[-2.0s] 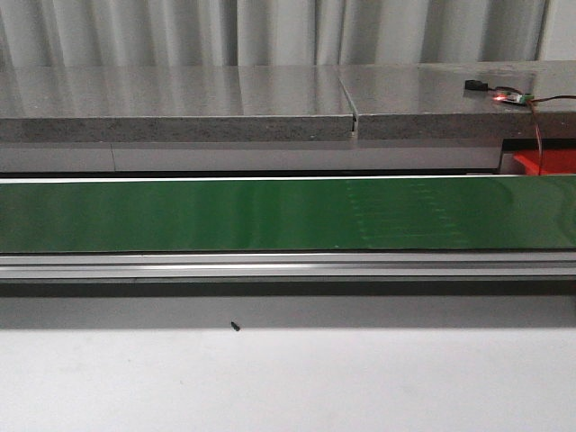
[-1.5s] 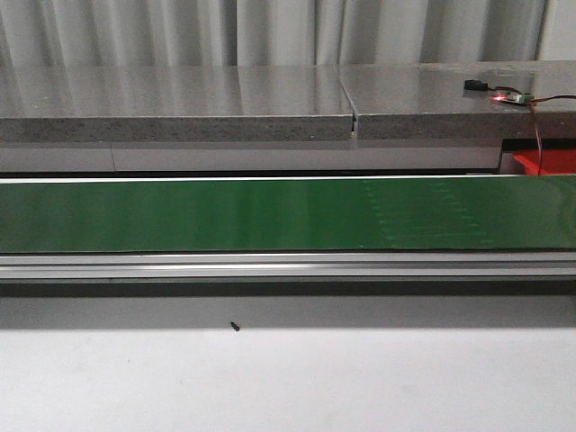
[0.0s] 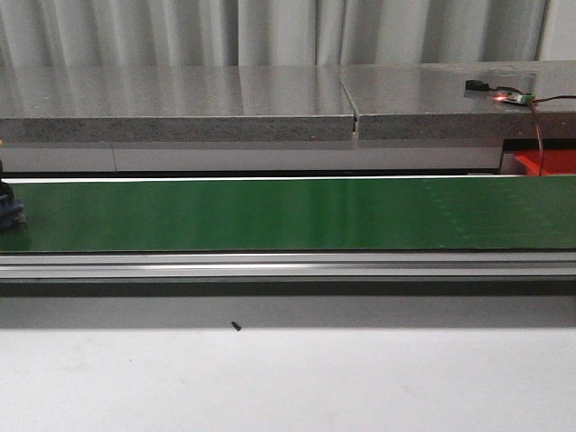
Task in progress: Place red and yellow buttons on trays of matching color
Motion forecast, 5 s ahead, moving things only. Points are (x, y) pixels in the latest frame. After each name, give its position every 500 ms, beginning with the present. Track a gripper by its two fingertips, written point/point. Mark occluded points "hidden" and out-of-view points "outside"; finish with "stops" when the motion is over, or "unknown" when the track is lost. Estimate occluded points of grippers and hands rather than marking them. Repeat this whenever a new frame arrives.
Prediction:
yellow mushroom push button: (0, 186) (14, 185) (37, 185) (64, 185) (91, 185) (117, 184) (139, 184) (160, 184) (185, 184) (214, 184) (241, 183)

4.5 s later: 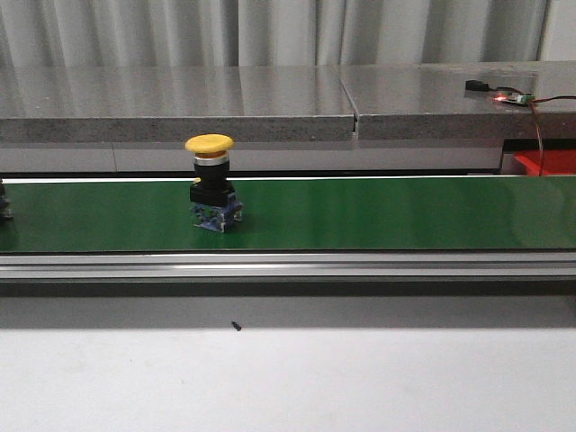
yellow mushroom push button: (214, 184) (241, 183) (270, 183) (300, 183) (328, 182) (341, 174) (443, 106) hidden hidden hidden hidden
red mushroom push button: (0, 185) (7, 182) (29, 182) (58, 181) (85, 181) (110, 181) (135, 181) (158, 180) (183, 180) (208, 180) (233, 179)
robot's right gripper: outside outside (437, 39)/(501, 46) (363, 134)/(416, 133) (319, 160)/(366, 153) (325, 159)/(351, 155) (430, 83)/(460, 83) outside outside outside outside

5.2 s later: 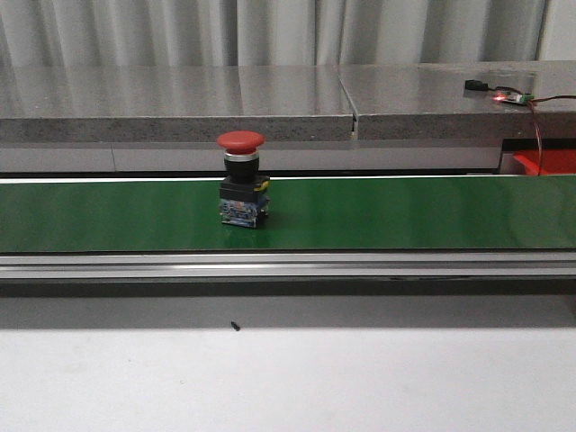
red mushroom push button: (243, 179) (270, 179) (297, 179) (321, 179) (347, 178) (376, 178) (401, 178) (427, 177) (453, 155) (472, 126) hidden
robot's right gripper: outside outside outside outside outside (521, 91)/(574, 91) (448, 143)/(488, 138) (421, 168)/(459, 163) (420, 166)/(445, 163) (475, 97)/(502, 96) outside

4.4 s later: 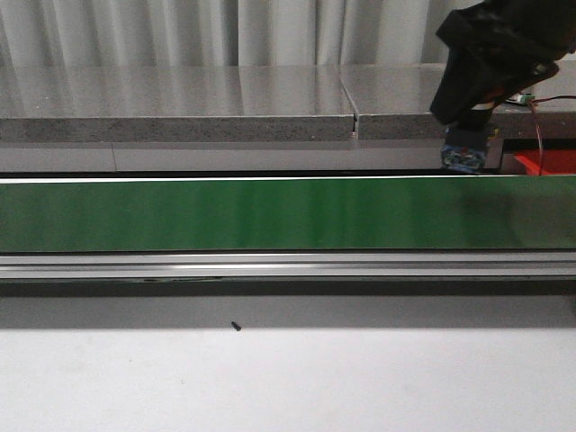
robot's right gripper: (451, 112)/(477, 110) outside outside outside outside outside outside outside outside outside outside

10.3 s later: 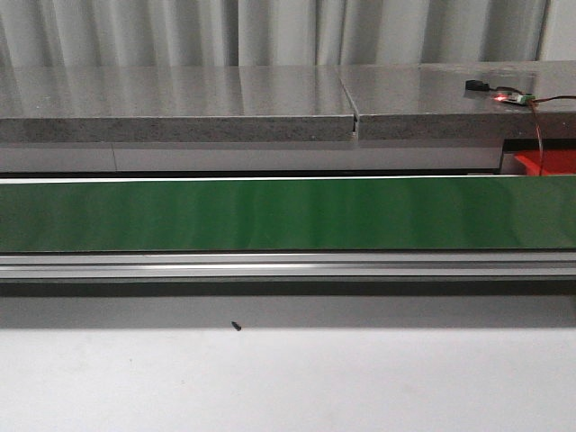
yellow mushroom push button: hidden hidden hidden hidden hidden hidden hidden (0, 187) (6, 183) (25, 183) (50, 182)

